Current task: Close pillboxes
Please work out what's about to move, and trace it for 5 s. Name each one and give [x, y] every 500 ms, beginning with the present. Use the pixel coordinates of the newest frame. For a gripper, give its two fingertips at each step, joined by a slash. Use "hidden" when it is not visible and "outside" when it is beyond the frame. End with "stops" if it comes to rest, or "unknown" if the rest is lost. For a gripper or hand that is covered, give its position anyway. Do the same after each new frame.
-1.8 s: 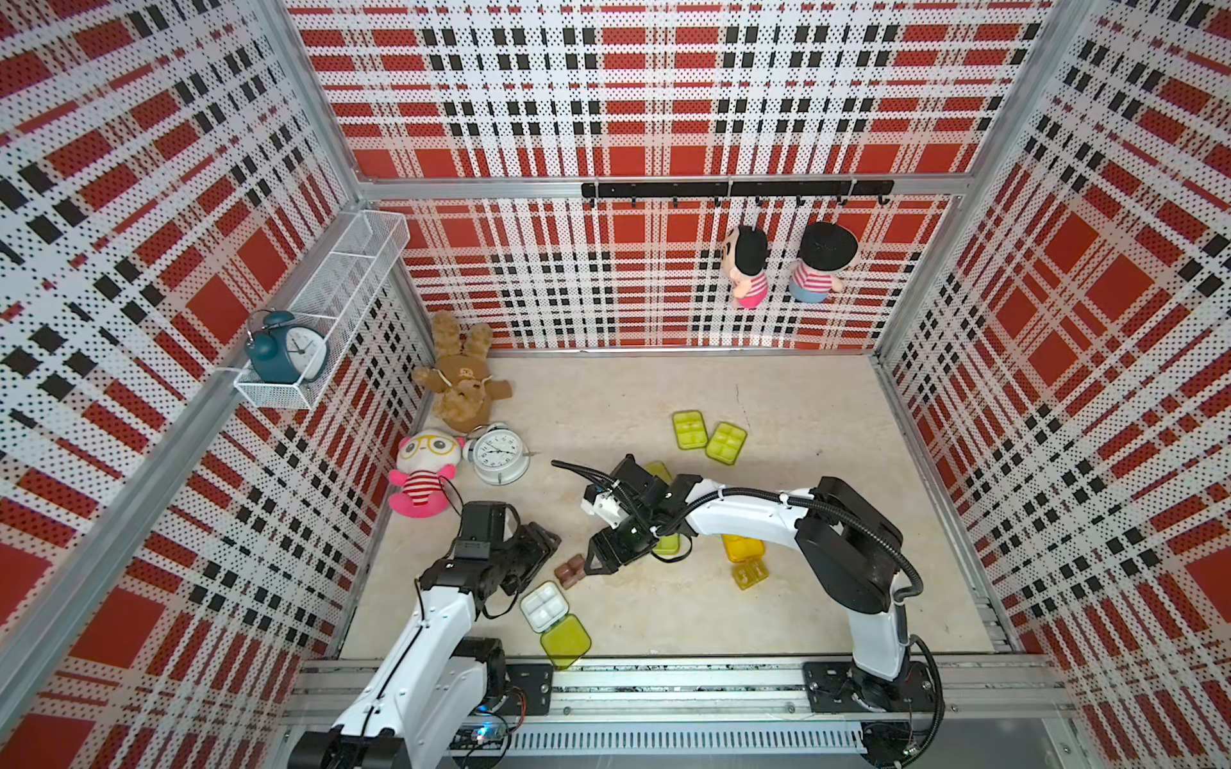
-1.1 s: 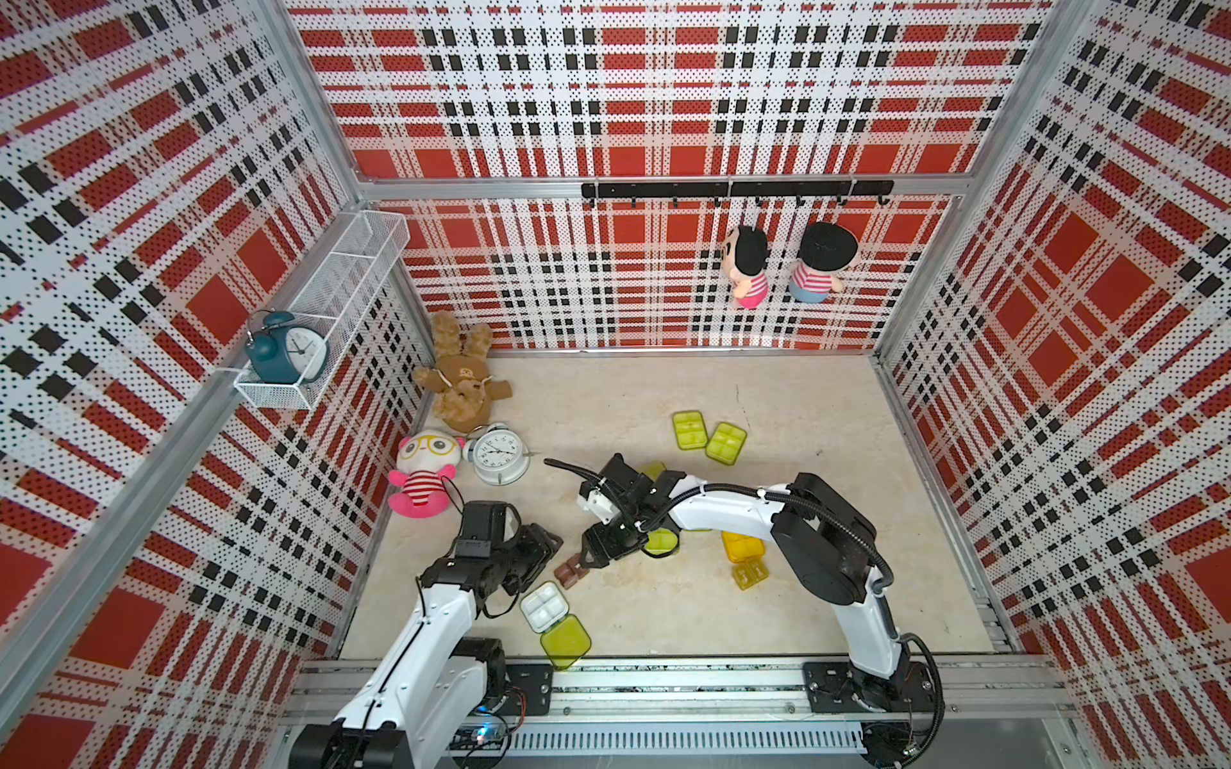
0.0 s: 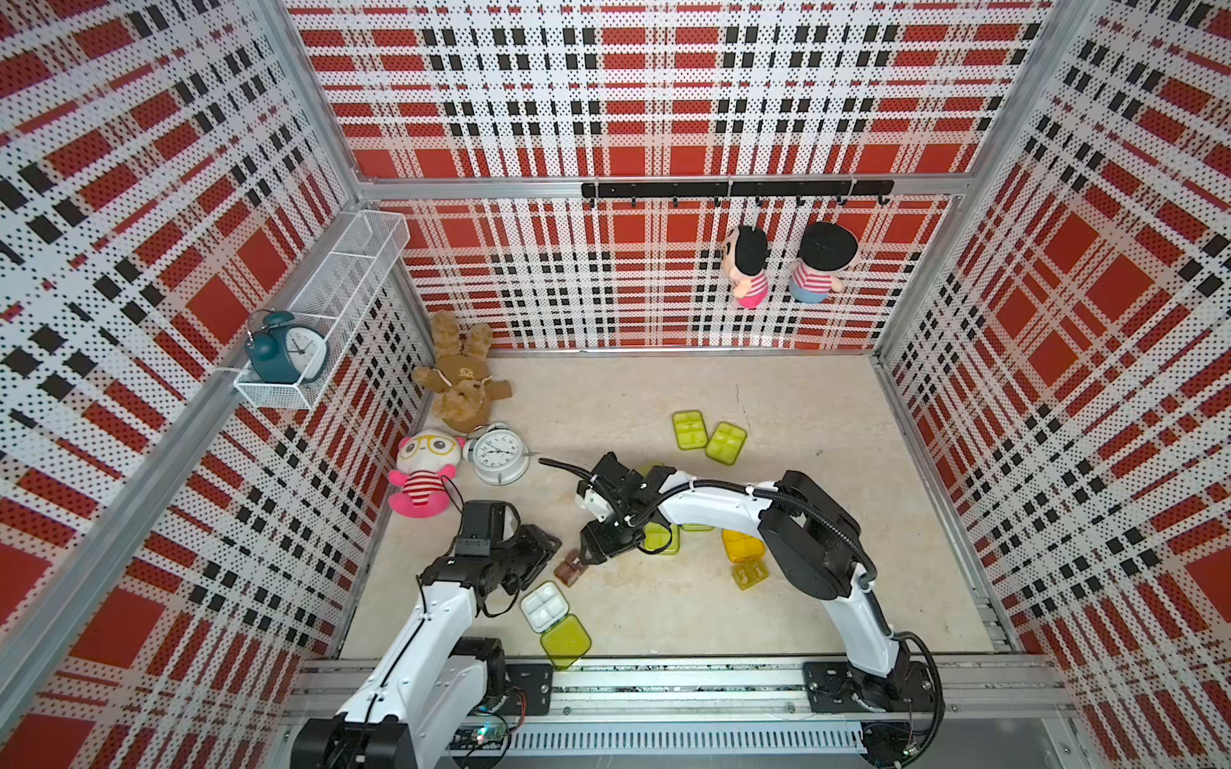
small brown pillbox: [571, 567] [573, 571] [575, 571] [587, 571] [596, 569] [606, 569] stops
robot's left gripper: [544, 562]/[560, 542] [562, 566]/[575, 549] [564, 561]/[574, 548] [575, 568]/[585, 554] [585, 568]/[595, 555] [595, 564]/[604, 551] [598, 566]/[607, 553] [599, 564]/[606, 554] [599, 563]/[606, 554] [584, 551]/[590, 540] [583, 544]/[591, 531]
robot's right gripper: [581, 562]/[602, 553] [582, 561]/[601, 553] [583, 560]/[601, 551] [601, 553]/[621, 546] [610, 556]/[630, 548] [618, 561]/[638, 553] [614, 561]/[633, 555] [613, 564]/[630, 559] [608, 563]/[623, 559] [610, 553]/[627, 548] [615, 537]/[636, 531]

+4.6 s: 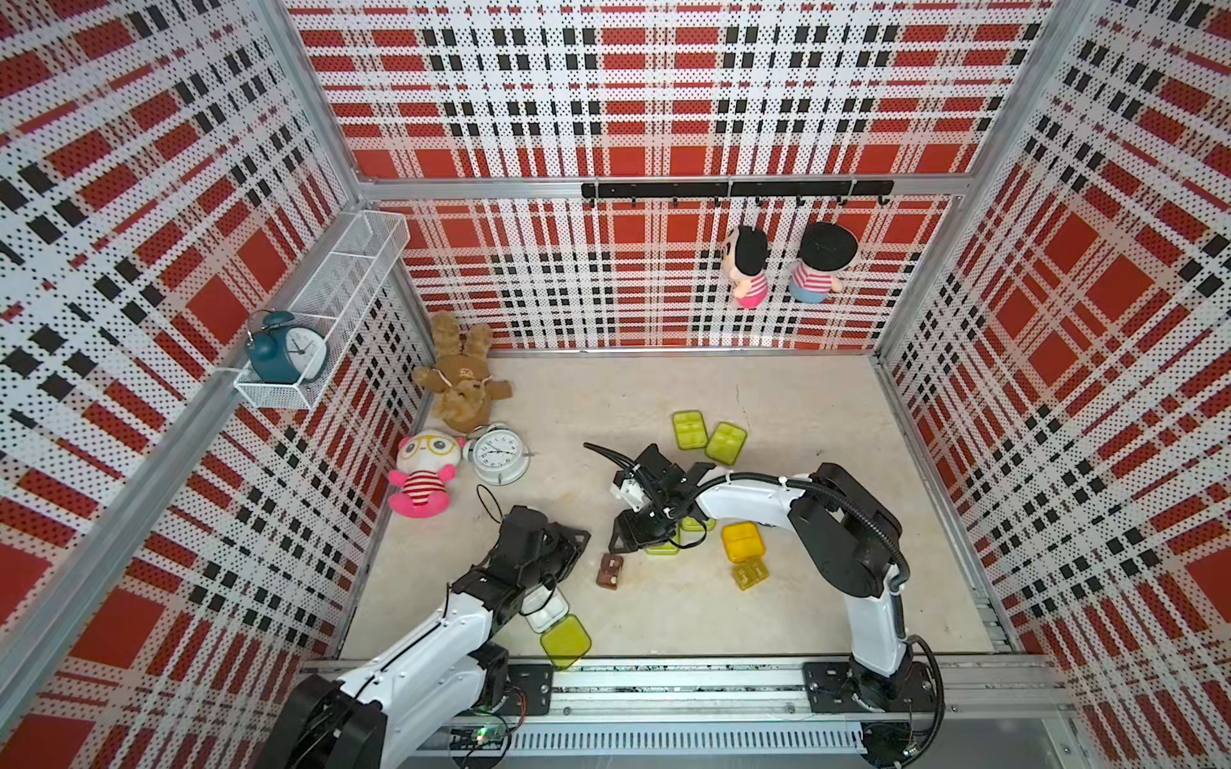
robot's left gripper: [582, 546]/[589, 534] [584, 547]/[593, 534] [590, 566]/[600, 551] [594, 567]/[603, 552] [598, 566]/[606, 553] [594, 563]/[602, 550] [587, 563]/[594, 549] [590, 569]/[598, 555] stops
robot's right gripper: [610, 550]/[629, 545] [623, 541]/[644, 535] [636, 585]/[660, 578] [620, 573]/[645, 567] [613, 570]/[638, 565] stops

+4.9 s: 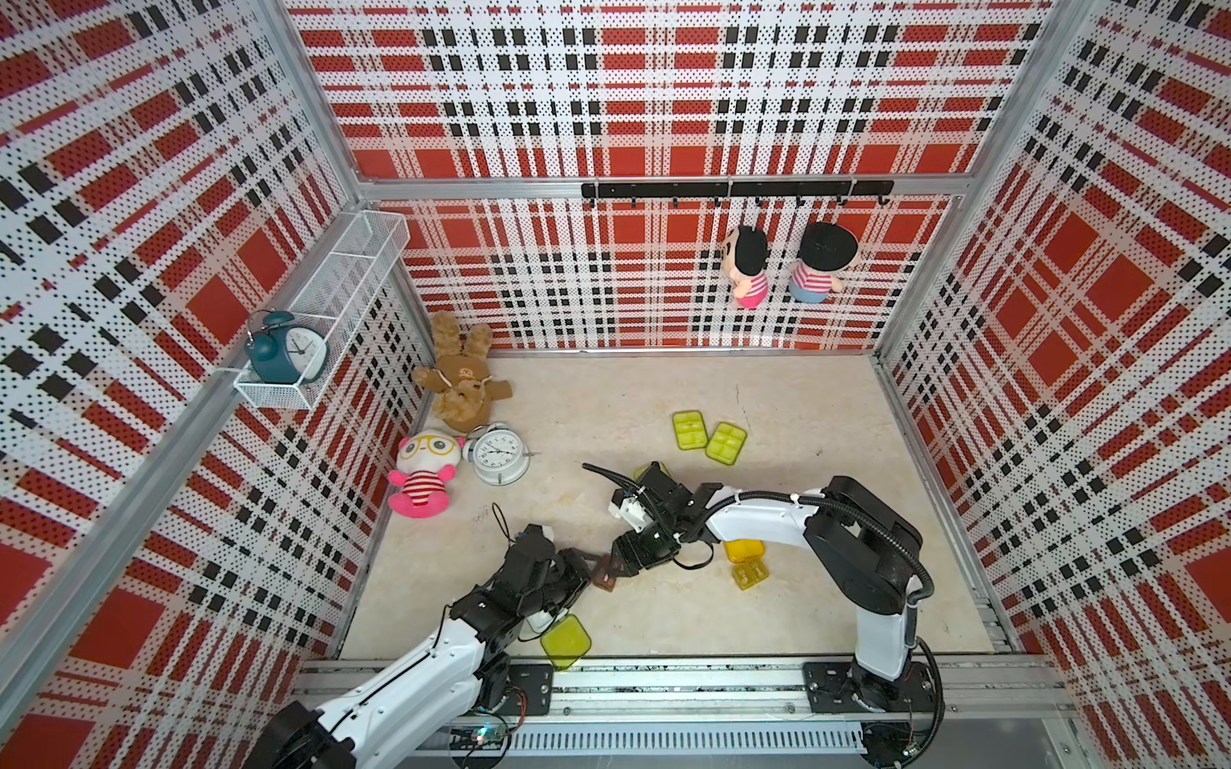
robot's left gripper: [591, 575]/[603, 560] [591, 578]/[603, 564] [591, 579]/[603, 566] [593, 579]/[604, 567] [593, 578]/[604, 565] [592, 577]/[604, 564] [590, 579]/[603, 564] [587, 581]/[600, 567] [582, 576]/[594, 560] [589, 582]/[603, 567] [615, 573]/[630, 559]
robot's right gripper: [609, 574]/[632, 565] [609, 574]/[632, 565] [616, 577]/[642, 567] [608, 573]/[632, 565] [608, 576]/[630, 568] [604, 583]/[624, 574] [606, 583]/[623, 575] [609, 583]/[621, 578] [617, 580]/[637, 571] [655, 538]/[682, 535] [678, 536]/[706, 535]

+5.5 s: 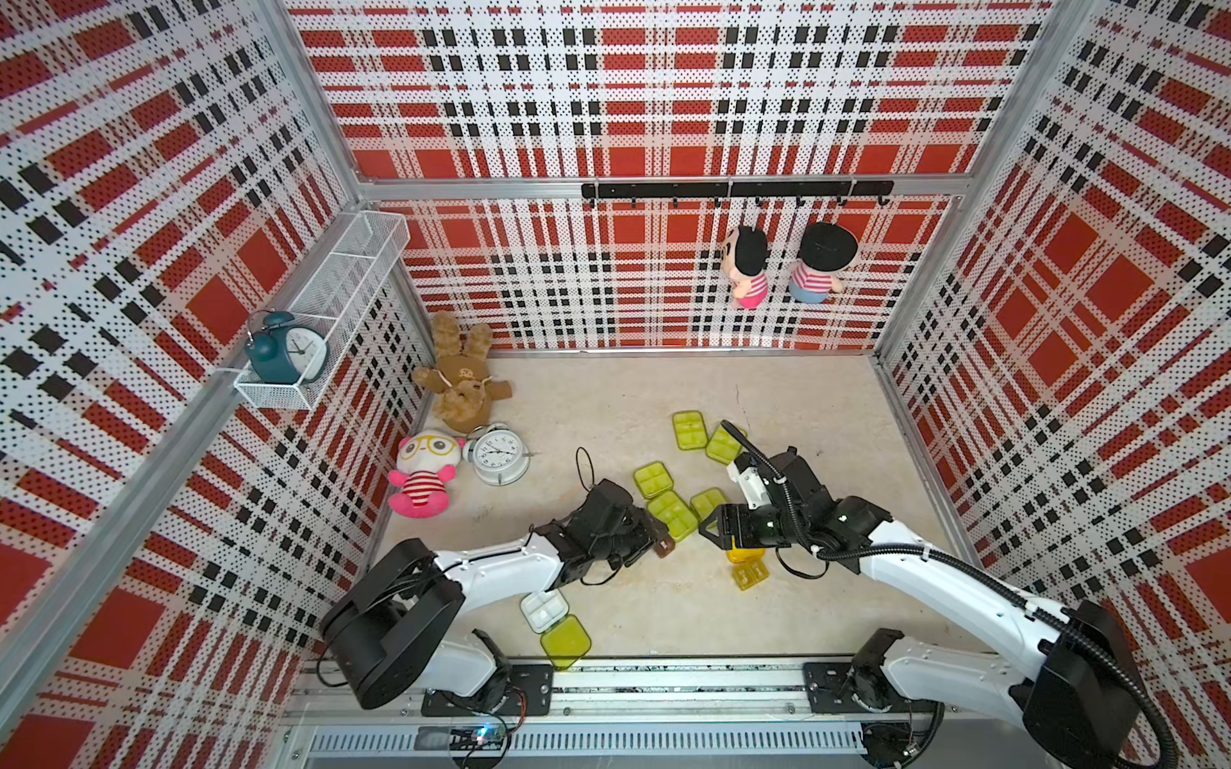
white pillbox with yellow-green lid: [556, 625] [556, 625] [556, 625] [556, 625] [567, 617] [594, 597] [615, 581] stops
robot's left gripper: [651, 542]/[667, 528] [605, 549]/[635, 516] [543, 612]/[580, 570] [532, 635]/[567, 587] [536, 636]/[569, 588] [572, 592]/[607, 554] [589, 575]/[625, 543] [589, 591]/[622, 562] [609, 608]/[637, 578] [568, 575]/[591, 539] [576, 530]/[607, 504]
robot's right gripper: [701, 528]/[730, 527] [669, 532]/[698, 530] [633, 552]/[664, 551] [630, 558]/[658, 554] [638, 558]/[666, 555] [643, 551]/[672, 548] [670, 556]/[699, 560] [650, 607]/[680, 614] [652, 611]/[679, 621] [640, 607]/[664, 618] [636, 604]/[660, 617]

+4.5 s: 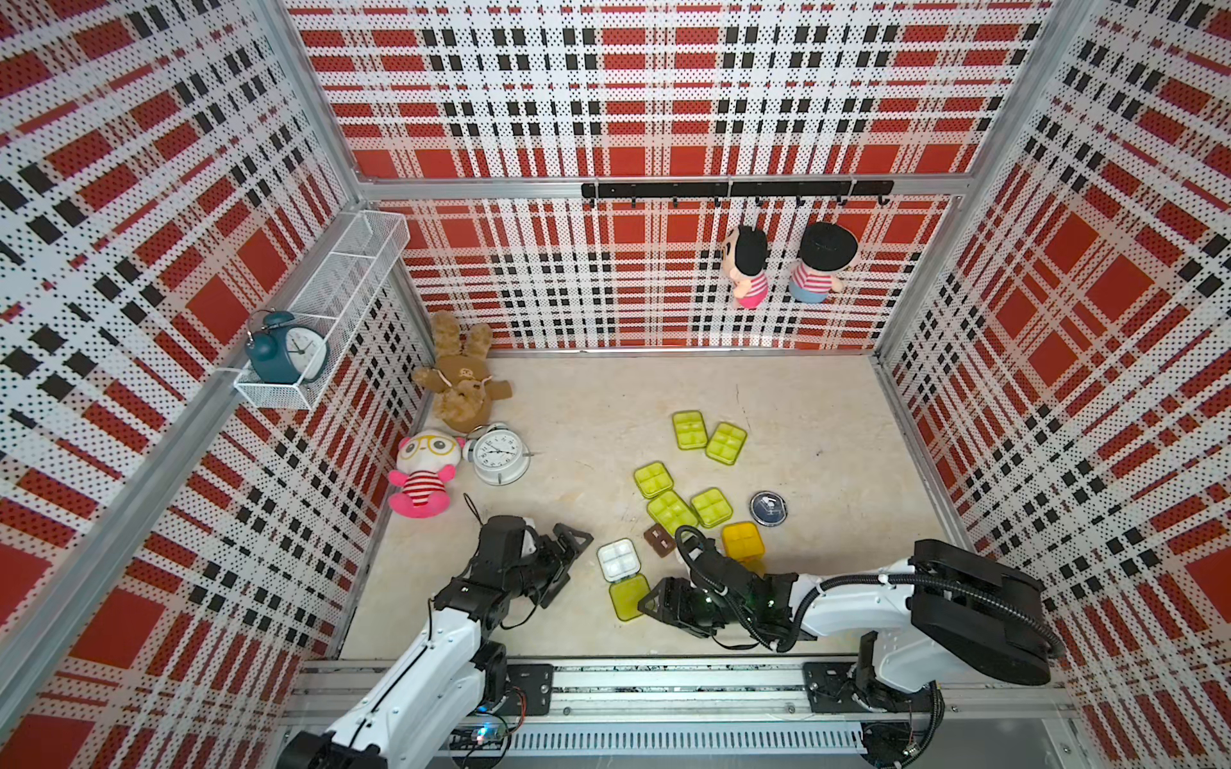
robot's left gripper: [568, 575]/[591, 539] [576, 530]/[607, 504] [603, 531]/[637, 515] [608, 540]/[642, 525] [609, 542]/[643, 526] [609, 552]/[642, 536] [605, 557]/[638, 539] [605, 557]/[638, 538] [606, 559]/[638, 539] [573, 541]/[605, 516] [571, 574]/[603, 544]
robot's right gripper: [640, 607]/[664, 618] [636, 604]/[660, 617] [645, 605]/[668, 620] [637, 598]/[654, 615] [629, 592]/[643, 608] [612, 575]/[631, 590] [611, 575]/[633, 589] [636, 588]/[659, 606] [620, 570]/[642, 589] [619, 560]/[648, 571] [624, 563]/[655, 564]

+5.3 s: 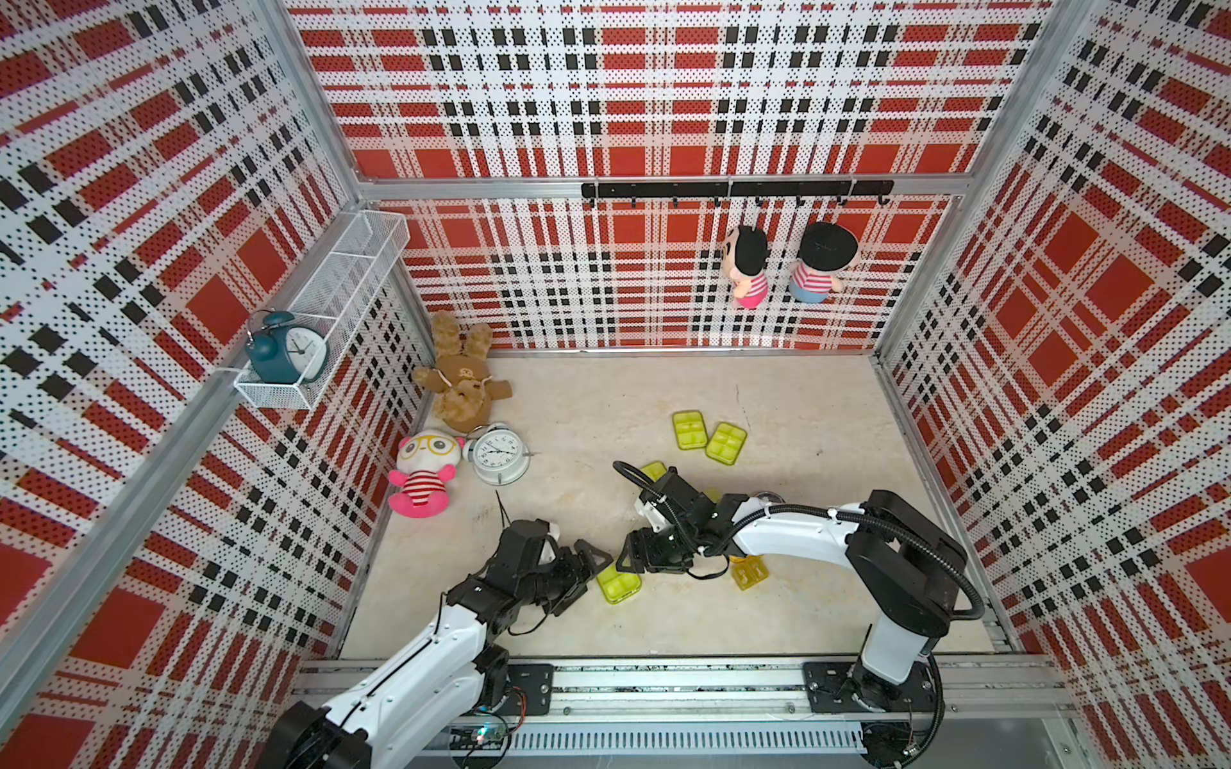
white pillbox with yellow-green lid: [617, 581] [617, 581] [616, 577] [616, 575] [620, 562] [626, 548] [628, 547] [630, 543] [633, 540] stops
robot's left gripper: [586, 588]/[611, 560] [595, 589]/[611, 566] [599, 590]/[609, 574] [598, 590]/[612, 569] [599, 581]/[617, 550] [608, 560]/[623, 535] [612, 561]/[621, 538] [619, 554]/[623, 538] [630, 546]/[631, 540] stops
robot's right gripper: [618, 567]/[646, 568] [614, 575]/[636, 580] [611, 571]/[627, 577] [615, 573]/[625, 577] [629, 566]/[637, 571] [635, 551]/[642, 556] [634, 546]/[640, 551] [641, 539]/[645, 544] [642, 541]/[647, 547] [636, 538]/[643, 549] [635, 526]/[640, 535]

